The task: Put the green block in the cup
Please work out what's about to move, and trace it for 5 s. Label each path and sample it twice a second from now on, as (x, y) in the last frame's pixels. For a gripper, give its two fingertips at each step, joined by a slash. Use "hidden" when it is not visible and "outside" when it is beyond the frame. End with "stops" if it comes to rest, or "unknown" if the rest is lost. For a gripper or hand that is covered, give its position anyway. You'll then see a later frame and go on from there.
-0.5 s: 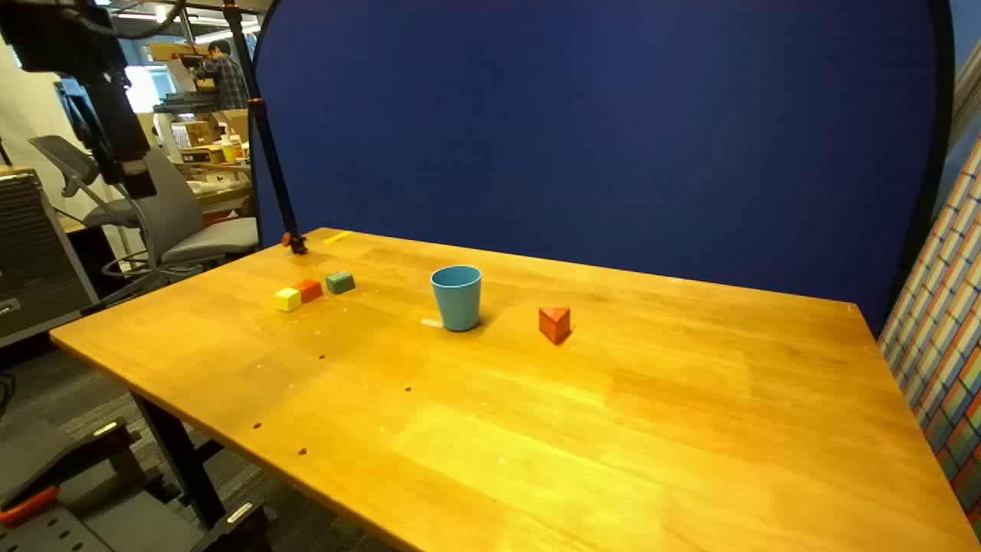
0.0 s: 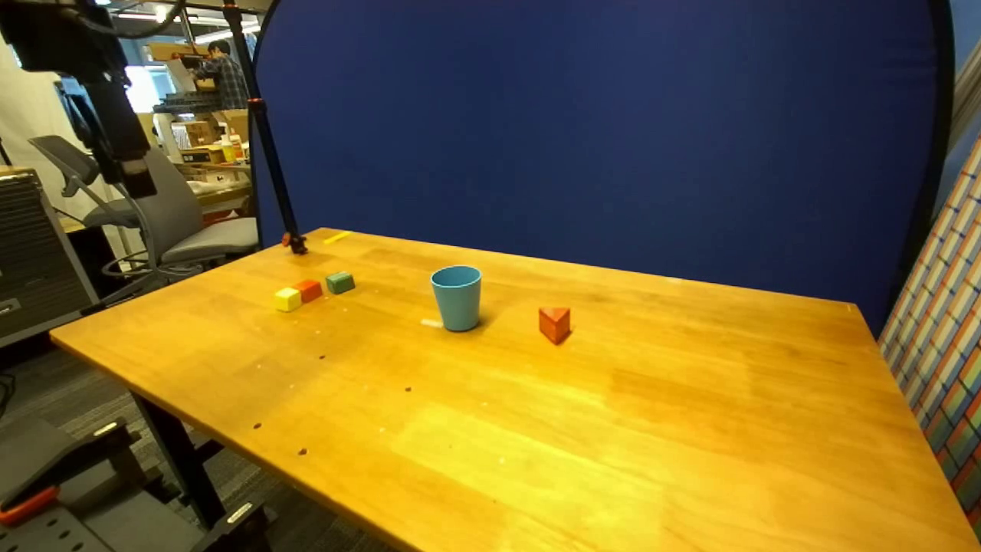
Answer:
gripper: (145, 194)/(121, 182) (146, 195)/(121, 183) (156, 192)/(128, 188) (190, 189)/(164, 189) (263, 197)/(241, 197) (303, 226)/(282, 223) (332, 245)/(307, 243) (350, 260)/(321, 257) (351, 277)/(321, 271) (348, 287)/(329, 282) (343, 291)/(329, 287)

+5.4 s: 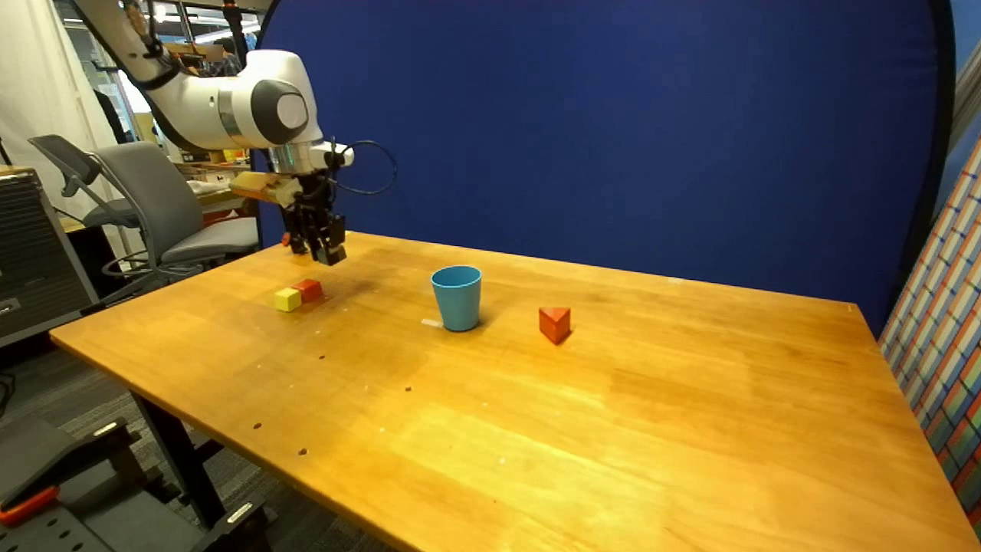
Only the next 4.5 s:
green block: (333, 253) (339, 202) (383, 189) (425, 204) (436, 231) (442, 243) (447, 252) (452, 261) hidden hidden
gripper: (334, 263)/(320, 259) (340, 211)/(327, 207) (383, 198)/(373, 192) (424, 219)/(417, 211) (432, 246)/(426, 236) (431, 271)/(427, 260) (444, 268)/(440, 256) (447, 279)/(443, 267) (449, 278)/(441, 255) (427, 250)/(414, 234)

